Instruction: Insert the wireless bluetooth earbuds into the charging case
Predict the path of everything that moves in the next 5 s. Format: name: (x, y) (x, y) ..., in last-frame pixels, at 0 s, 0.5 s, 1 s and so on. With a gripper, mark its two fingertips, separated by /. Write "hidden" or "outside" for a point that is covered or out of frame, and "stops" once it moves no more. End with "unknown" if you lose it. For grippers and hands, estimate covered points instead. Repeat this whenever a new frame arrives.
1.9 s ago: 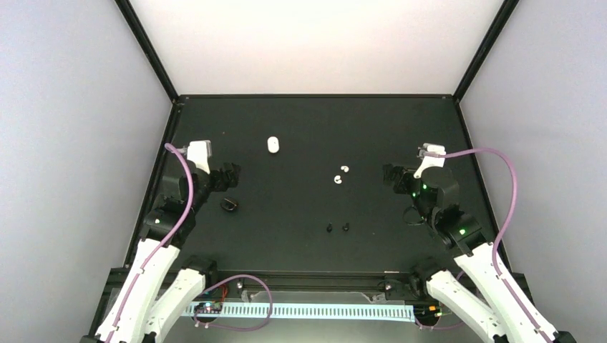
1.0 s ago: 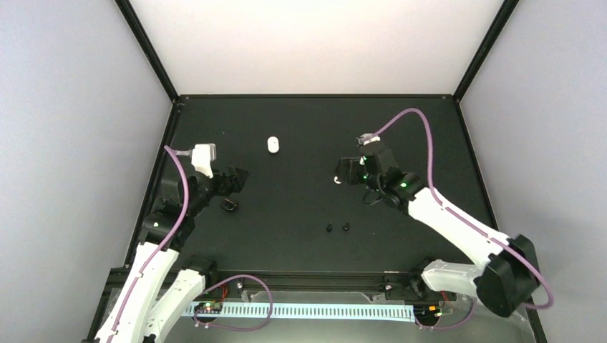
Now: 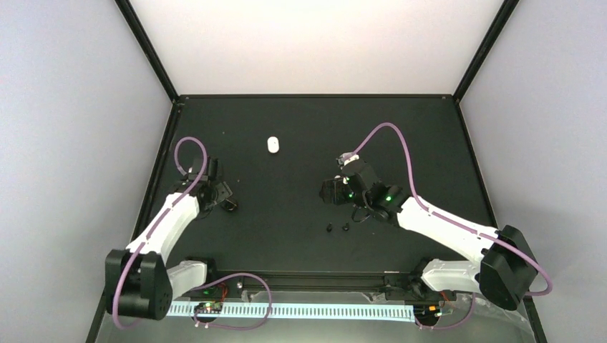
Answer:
black charging case: (229, 205) (229, 205) (237, 205) (249, 206) (265, 210) (280, 213) (281, 213) hidden hidden hidden (281, 213)
left gripper: (233, 196)/(224, 206) (235, 198)/(225, 209) (243, 197)/(232, 209) (254, 198)/(242, 210) (273, 199)/(259, 210) (291, 200)/(275, 210) (256, 184)/(250, 197) (246, 191)/(241, 206) (240, 195)/(235, 211) (243, 194)/(238, 211) (245, 192)/(240, 210)
right gripper: (321, 197)/(322, 185) (323, 198)/(325, 186) (327, 200)/(329, 187) (331, 203)/(333, 190) (335, 208)/(336, 195) (338, 213)/(339, 200) (299, 231)/(293, 217) (288, 228)/(279, 216) (282, 226)/(270, 215) (283, 222)/(272, 210) (279, 217)/(270, 204)

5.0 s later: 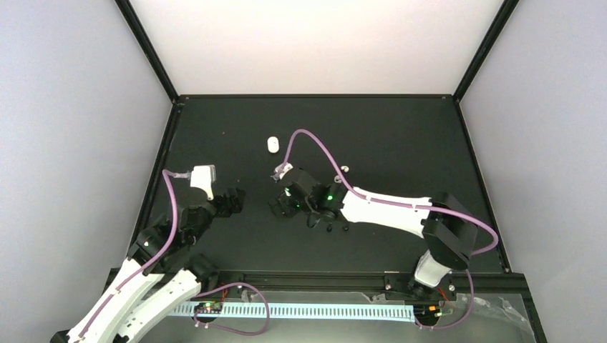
black charging case: (281, 213) hidden hidden hidden hidden hidden hidden hidden (316, 206) stops
left gripper: (245, 192)/(240, 209) (246, 194)/(240, 213) (248, 195)/(240, 216) (249, 195)/(241, 215) (249, 194)/(242, 215) (249, 194)/(242, 215) (246, 193)/(238, 215) (275, 195)/(271, 208) (299, 197)/(298, 204) (305, 199)/(303, 206) (310, 201)/(308, 209)
right gripper: (279, 217)/(270, 204) (280, 219)/(268, 207) (281, 221)/(267, 210) (281, 220)/(267, 210) (282, 219)/(269, 208) (283, 220)/(270, 208) (299, 220)/(287, 207) (311, 217)/(304, 203) (317, 214)/(313, 201) (314, 215)/(312, 201) (311, 215)/(311, 202)

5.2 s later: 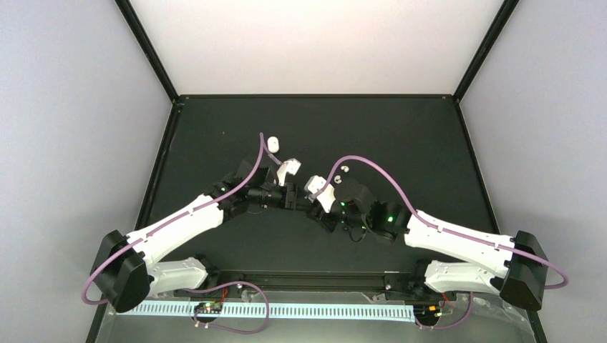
black charging case: (311, 207) (309, 204) (301, 191) (288, 193) (288, 207) (287, 213) (288, 210) (289, 211) (289, 212) (285, 219) (279, 226)
left gripper: (312, 202)/(310, 209) (311, 199)/(309, 207) (304, 188)/(302, 197) (292, 190)/(289, 201) (292, 204)/(289, 215) (290, 210)/(287, 221) (291, 208)/(288, 219) (291, 211)/(288, 221) (290, 212)/(288, 223) (286, 218)/(284, 229) (281, 225)/(280, 236)
right gripper: (310, 215)/(311, 202) (305, 214)/(309, 199) (304, 201)/(322, 178) (304, 203)/(321, 174) (300, 214)/(310, 186) (296, 218)/(304, 189) (293, 217)/(305, 189) (297, 205)/(314, 179) (298, 204)/(313, 180) (317, 214)/(327, 196) (343, 229)/(345, 219)

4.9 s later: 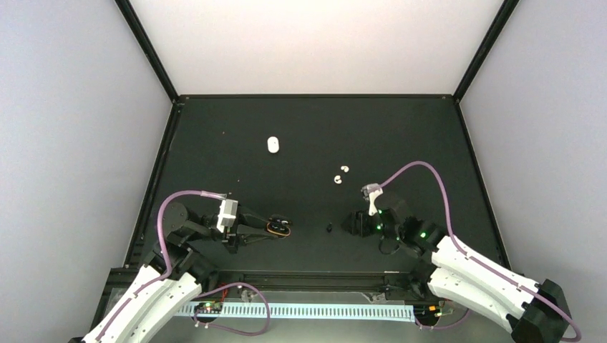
right gripper: (343, 228)/(345, 219) (342, 230)/(344, 220) (339, 229)/(340, 220) (334, 228)/(336, 218) (330, 226)/(332, 216) (334, 229)/(335, 220) (339, 229)/(337, 219) (343, 229)/(341, 219) (340, 230)/(340, 221) (333, 225)/(335, 215) (334, 223)/(335, 213)

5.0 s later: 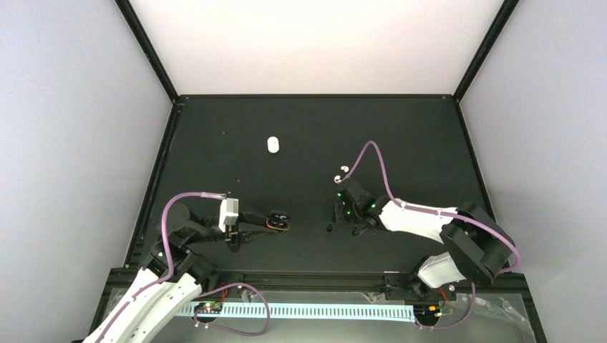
right gripper: (334, 223)/(335, 213) (341, 219)/(335, 217) (341, 210)/(332, 205) (334, 215)/(325, 208) (335, 216)/(327, 213) (336, 218)/(329, 217) (337, 220)/(328, 219) stops

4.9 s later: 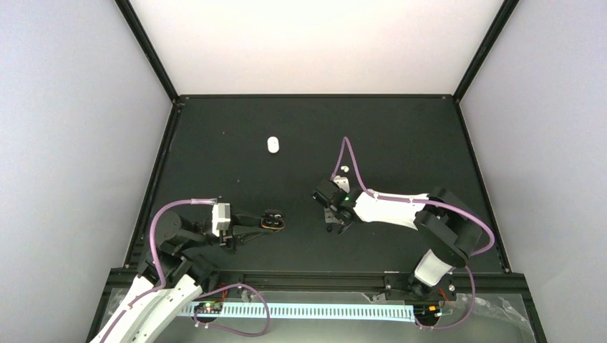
black charging case: (272, 220) (272, 220) (271, 221) (271, 221) (271, 221) (272, 220) (272, 220) (272, 220) (272, 220) (276, 208) (284, 186)
left gripper: (274, 221)/(272, 232) (273, 221)/(272, 232) (273, 222)/(271, 232) (273, 222)/(271, 232) (273, 222)/(271, 232) (274, 221)/(272, 232) (274, 221)/(272, 231) (274, 221)/(272, 231) (274, 221)/(272, 231) (278, 209)/(276, 219) (285, 189)/(286, 199)
right gripper: (335, 223)/(326, 222) (335, 223)/(326, 222) (335, 224)/(326, 223) (335, 224)/(326, 223) (335, 224)/(326, 223) (335, 223)/(326, 222) (335, 222)/(327, 221) (337, 223)/(330, 222) (338, 224)/(333, 224) (336, 199)/(334, 194) (332, 176)/(329, 168)

